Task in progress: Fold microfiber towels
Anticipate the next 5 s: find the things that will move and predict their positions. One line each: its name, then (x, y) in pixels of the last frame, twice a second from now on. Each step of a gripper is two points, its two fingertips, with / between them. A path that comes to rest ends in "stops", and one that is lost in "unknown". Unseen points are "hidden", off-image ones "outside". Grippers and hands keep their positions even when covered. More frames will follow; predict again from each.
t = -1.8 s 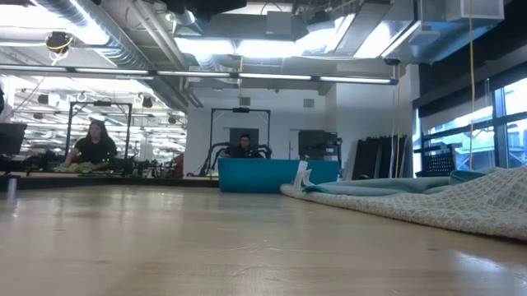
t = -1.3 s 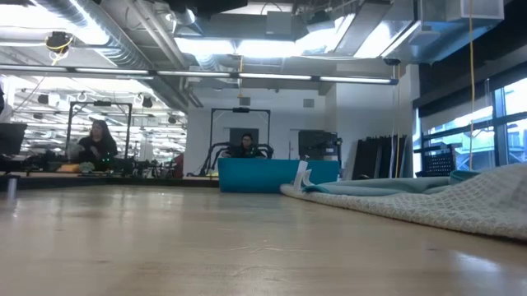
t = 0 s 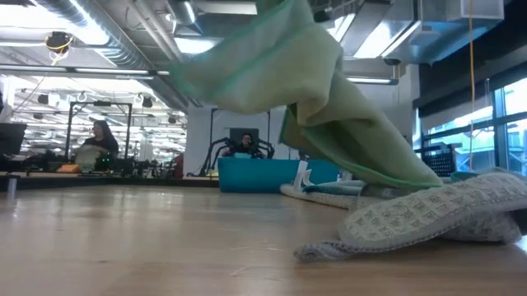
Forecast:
light green microfiber towel: (311, 95) (309, 97) (298, 100) (276, 123) (254, 146) (244, 168) (251, 183) stops
robot's left gripper: outside outside outside outside outside outside outside (227, 44)/(225, 44) (224, 88)/(221, 87) (224, 108)/(222, 107) (236, 125)/(234, 122)
robot's right gripper: outside outside outside outside (252, 29)/(253, 31) (248, 48)/(248, 49) (333, 96)/(335, 105) (379, 122)/(398, 173) (371, 156)/(396, 205) (359, 202)/(376, 233) (377, 225)/(378, 227)

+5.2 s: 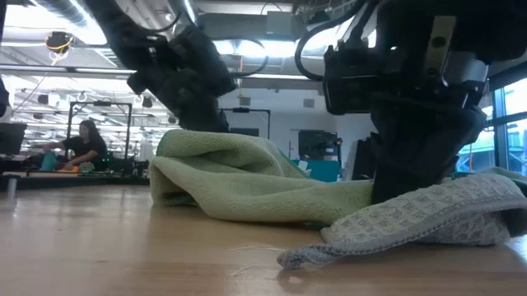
light green microfiber towel: (247, 183) (247, 183) (245, 183) (245, 183) (245, 184) (243, 185) (239, 185) (236, 185) (231, 186) (218, 185) (214, 187)
robot's left gripper: (239, 148)/(237, 146) (239, 136)/(237, 132) (222, 152)/(220, 148) (215, 173)/(213, 168) (214, 167)/(212, 161) (220, 179)/(215, 162) (217, 179)/(209, 151) (209, 131)/(198, 80) (122, 176)/(109, 122) (103, 137)/(86, 68) (220, 108)/(213, 85)
robot's right gripper: (379, 225)/(378, 228) (369, 225)/(368, 226) (365, 223)/(364, 224) (368, 223)/(368, 223) (365, 232)/(365, 232) (368, 237)/(367, 237) (363, 234)/(363, 234) stops

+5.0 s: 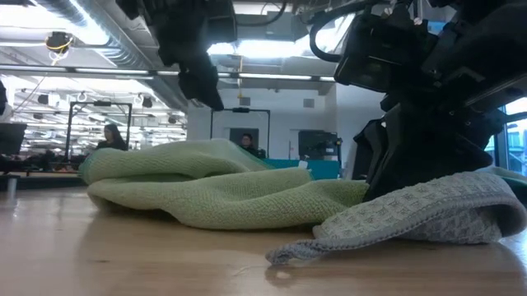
robot's left gripper: (220, 108)/(213, 85) (224, 144)/(216, 118) (219, 165)/(209, 132) (217, 143)/(204, 101) (176, 144)/(161, 96) (187, 177)/(172, 149) (183, 176)/(172, 165) (175, 160)/(174, 159) (201, 135)/(201, 135) (212, 144)/(205, 131) (211, 154)/(202, 134)

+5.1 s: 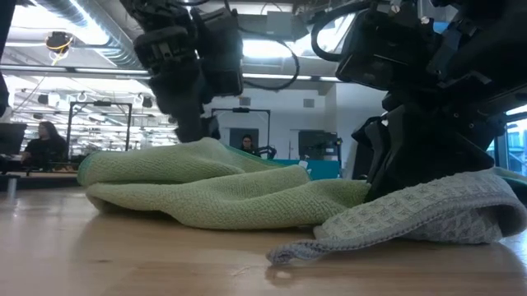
light green microfiber towel: (214, 187) (214, 187) (218, 183) (188, 148) (169, 142) (182, 140) (182, 119) (180, 98) (177, 93) stops
robot's left gripper: (207, 159)/(198, 138) (200, 162)/(191, 144) (184, 151)/(184, 150) (171, 78)/(171, 78) (131, 81)/(131, 81) (134, 81)/(134, 81) (124, 57)/(124, 57) (139, 14)/(139, 14) outside outside outside
robot's right gripper: (366, 233)/(364, 232) (367, 233)/(366, 233) (354, 202)/(354, 202) (286, 105)/(286, 105) (254, 55)/(254, 55) (257, 80)/(257, 79) (249, 43)/(249, 43) (259, 5)/(259, 5) (273, 15)/(273, 14) (274, 12)/(274, 12) (280, 26)/(280, 25)

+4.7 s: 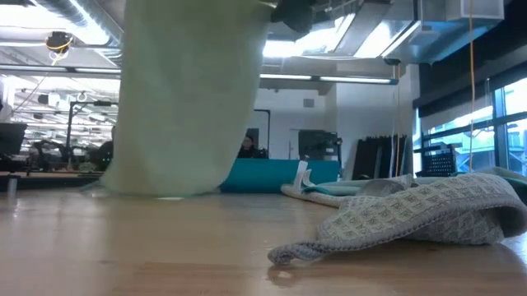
light green microfiber towel: (189, 92) (169, 89) (173, 89) (178, 90) (183, 90) (174, 93) (172, 92) (161, 100) (160, 101) (155, 93) (167, 103)
robot's right gripper: (273, 22)/(273, 22) (288, 27)/(287, 27) outside (284, 1)/(285, 1) outside outside (325, 30)/(325, 30) outside outside (303, 1)/(303, 1) (385, 2)/(384, 2)

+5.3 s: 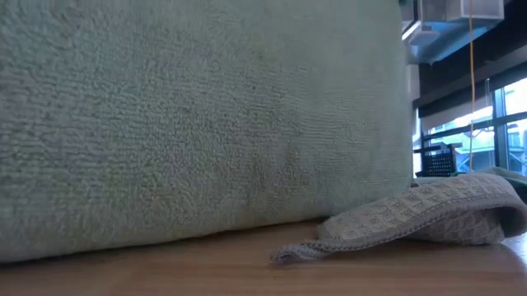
light green microfiber towel: (185, 115) (165, 157) (156, 189) (164, 204) (169, 214) (169, 215) (169, 215) (169, 215) (169, 215) (164, 213) (156, 211)
robot's left gripper: outside outside outside outside outside outside (30, 170)/outside (45, 176)/(1, 202) (46, 181)/(4, 206) (17, 191)/(9, 195) (1, 145)/(0, 145)
robot's right gripper: (393, 9)/(392, 9) (335, 87)/(334, 87) (322, 160)/(322, 160) (298, 161)/(298, 161) (302, 163)/(299, 161) (329, 154)/(323, 148) (334, 149)/(323, 142) (355, 174)/(343, 164) (353, 177)/(344, 169) (352, 177)/(344, 170) (342, 175)/(334, 167)

